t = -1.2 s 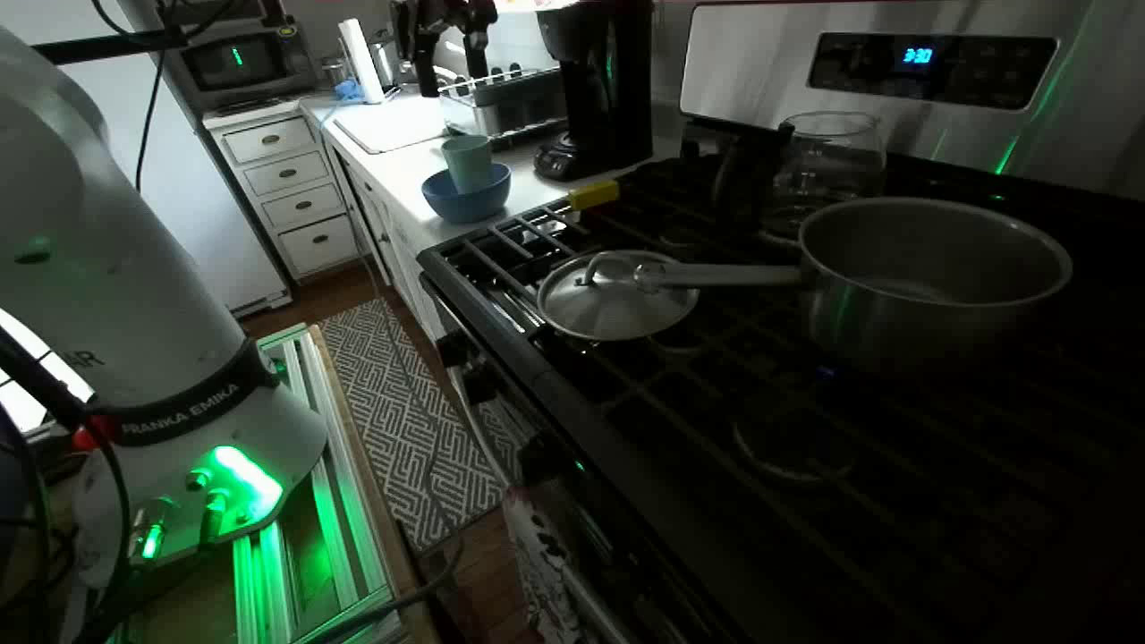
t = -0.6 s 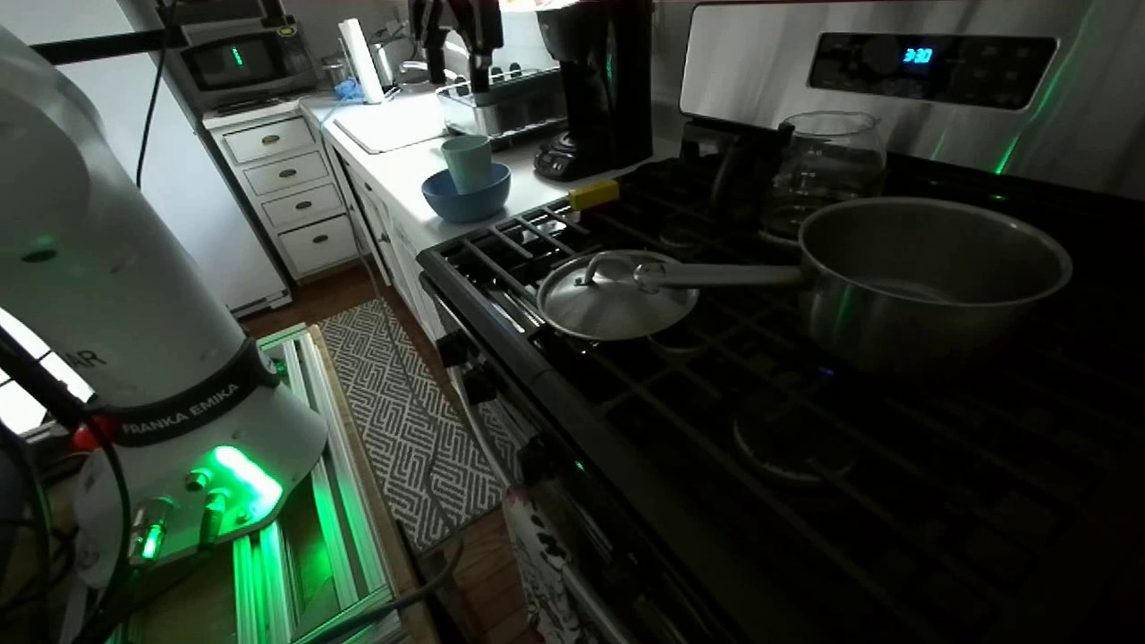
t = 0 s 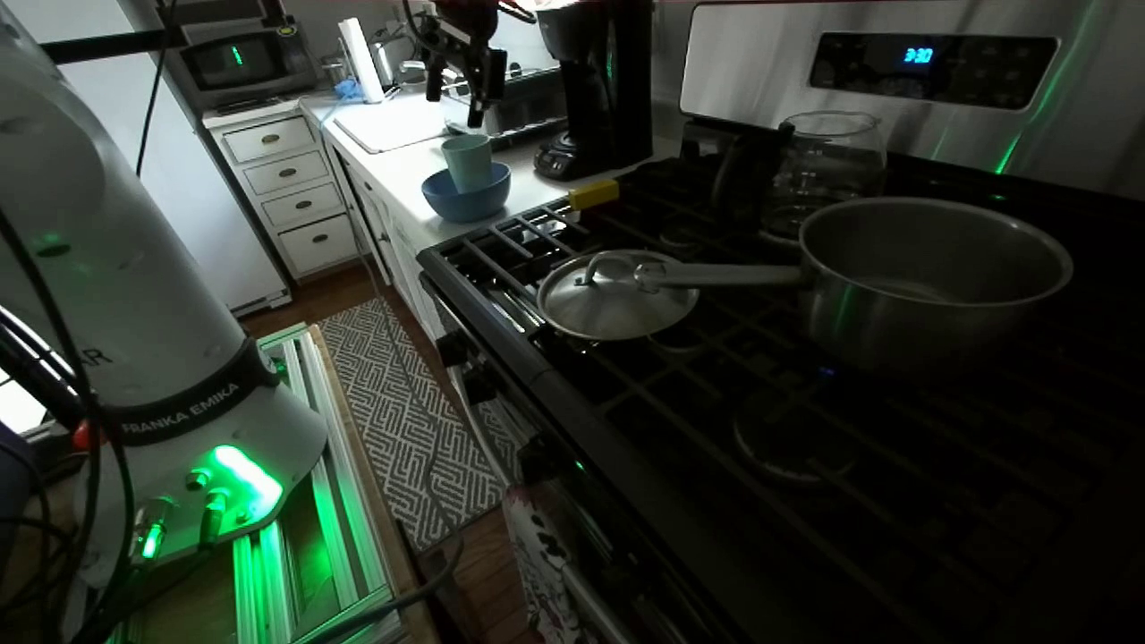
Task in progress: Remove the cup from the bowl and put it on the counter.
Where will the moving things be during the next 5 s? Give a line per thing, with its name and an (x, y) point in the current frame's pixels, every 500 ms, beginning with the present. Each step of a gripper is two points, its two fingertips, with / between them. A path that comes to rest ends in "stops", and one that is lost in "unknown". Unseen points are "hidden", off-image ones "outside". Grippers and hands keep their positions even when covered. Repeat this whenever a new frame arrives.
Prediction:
mint green cup: (470, 173) (470, 173) (470, 173) (470, 173) (470, 173) (468, 174) (466, 175) (464, 149) (499, 125) (532, 145) (541, 164)
gripper: (474, 127)/(436, 104) (475, 126)/(435, 104) (498, 133)/(444, 118) (520, 124)/(469, 113) (521, 133)/(474, 125) (496, 150)/(464, 146) (487, 162)/(479, 161) (481, 134)/(479, 134) (517, 87)/(516, 86) (552, 131)/(551, 131) (559, 150)/(558, 150)

